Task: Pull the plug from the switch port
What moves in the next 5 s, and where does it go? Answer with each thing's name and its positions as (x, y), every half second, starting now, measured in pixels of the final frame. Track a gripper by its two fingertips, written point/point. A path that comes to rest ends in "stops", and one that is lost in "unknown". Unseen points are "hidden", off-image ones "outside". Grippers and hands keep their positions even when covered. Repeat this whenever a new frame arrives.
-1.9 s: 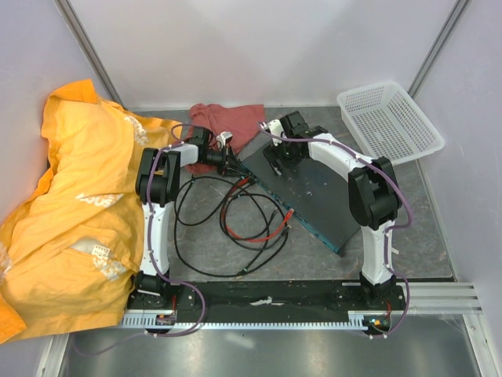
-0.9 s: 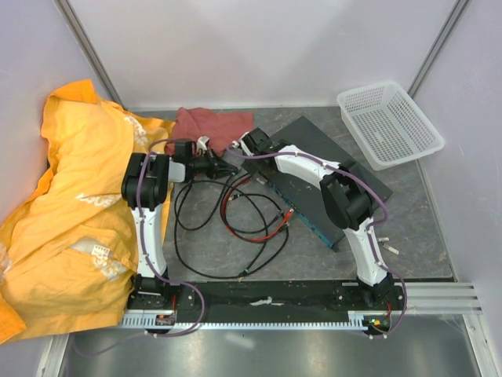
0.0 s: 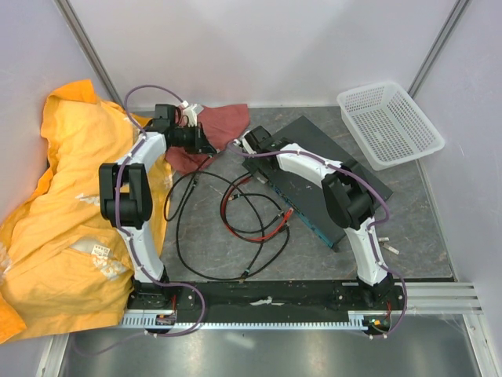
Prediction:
black network cable: (213, 204) (202, 210) (207, 218) (209, 221) stops
robot's left gripper: (215, 153)/(215, 153) (199, 171)/(199, 171) (204, 137)/(211, 140) (246, 161)/(251, 159) (249, 165)/(254, 163) (252, 173)/(255, 171) (255, 172)/(256, 169) stops
robot's right gripper: (266, 176)/(281, 160) (266, 176)/(281, 160) (266, 176)/(281, 160) (267, 173)/(283, 160) (278, 172)/(295, 160) stops

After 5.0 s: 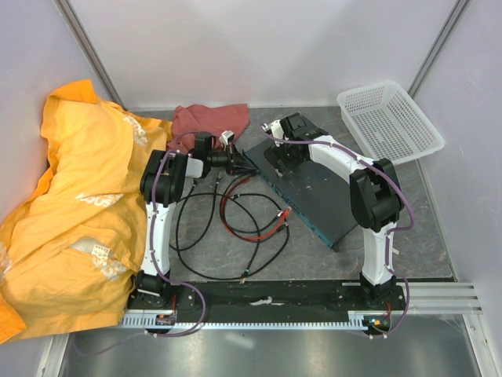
black network cable: (209, 221) (209, 221) (209, 225) (208, 228) (202, 232) (197, 235) stops
short black network cable: (244, 207) (244, 207) (240, 210) (235, 213) (222, 210) (208, 206) (203, 204) stops
robot's left gripper: (256, 169)/(256, 169) (254, 169)/(254, 169) (253, 170)/(253, 170) (240, 180)/(240, 180) (230, 179)/(230, 179) (202, 160)/(202, 160) (197, 170)/(202, 169) (206, 134)/(216, 136) (237, 165)/(242, 164) (247, 175)/(252, 172) (254, 174)/(255, 172)
robot's right gripper: (277, 174)/(294, 160) (275, 175)/(292, 161) (275, 175)/(292, 161) (274, 175)/(291, 161) (272, 176)/(289, 162) (269, 177)/(285, 162) (267, 182)/(282, 166) (270, 179)/(285, 163) (273, 175)/(289, 158) (280, 187)/(295, 170) (281, 186)/(296, 169)

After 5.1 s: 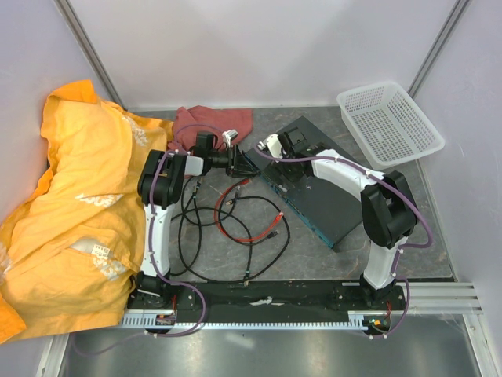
short black network cable: (204, 204) (204, 204) (204, 204) (204, 204) (204, 204) (204, 204) (204, 204) (200, 205) (196, 205) stops
short black network cable: (238, 216) (238, 216) (238, 216) (238, 216) (238, 216) (238, 216) (235, 218) (212, 213) (188, 207) (181, 204) (188, 204)
red network cable: (241, 215) (241, 215) (241, 215) (241, 215) (241, 215) (241, 215) (238, 217) (234, 217) (229, 216) stops
robot's left gripper: (255, 175)/(256, 172) (257, 175)/(259, 172) (258, 174)/(259, 171) (259, 173)/(259, 172) (258, 174)/(258, 173) (256, 174)/(257, 174) (250, 179)/(250, 178) (224, 176)/(224, 175) (195, 162)/(196, 163) (191, 172)/(200, 177) (225, 132)/(238, 139)

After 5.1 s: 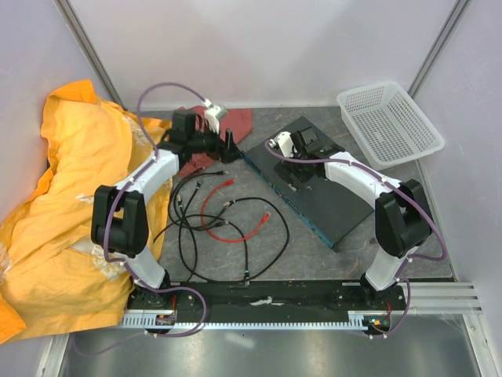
robot's left gripper: (231, 149)/(244, 156) (255, 183)/(265, 191) (266, 179)/(274, 187) (273, 187)/(273, 187) (272, 186)/(272, 186) (255, 190)/(255, 190) (256, 192)/(262, 199) (265, 186)/(271, 193) (267, 190)/(272, 194) (269, 193)/(272, 195) (270, 195)/(271, 196)
robot's right gripper: (290, 185)/(306, 168) (292, 180)/(308, 164) (295, 180)/(312, 165) (300, 179)/(319, 166) (302, 186)/(321, 174) (300, 184)/(319, 173) (297, 180)/(317, 169) (298, 180)/(317, 168) (301, 178)/(321, 169) (308, 185)/(328, 174) (293, 215)/(297, 194)

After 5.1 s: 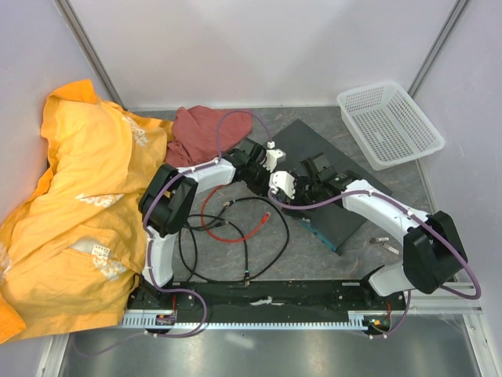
robot's right gripper: (291, 217)/(294, 195) (286, 224)/(286, 202) (284, 214)/(289, 191) (287, 212)/(294, 189) (289, 213)/(296, 191) (295, 221)/(300, 199) (297, 217)/(302, 194) (293, 211)/(302, 189) stops

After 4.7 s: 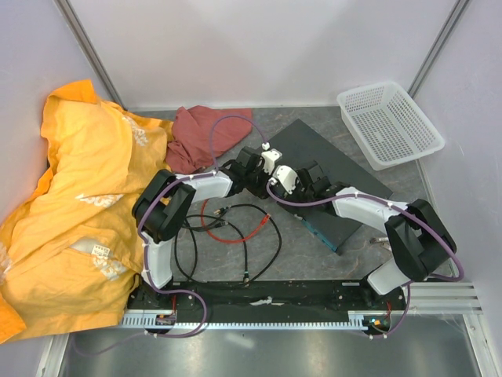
robot's left gripper: (266, 188)/(273, 193) (267, 188)/(273, 193) (267, 189)/(273, 192) (270, 190)/(274, 193) (272, 192)/(273, 193) (260, 200)/(260, 200) (264, 190)/(271, 198) (268, 187)/(273, 191) (272, 191)/(272, 191) (259, 209)/(259, 209) (238, 169)/(245, 171)
robot's right gripper: (294, 209)/(306, 188) (294, 209)/(306, 189) (294, 209)/(306, 189) (294, 209)/(307, 190) (294, 209)/(308, 190) (295, 208)/(309, 190) (295, 208)/(309, 190) (295, 208)/(309, 190) (295, 208)/(309, 190) (295, 207)/(309, 190) (294, 199)/(300, 180)

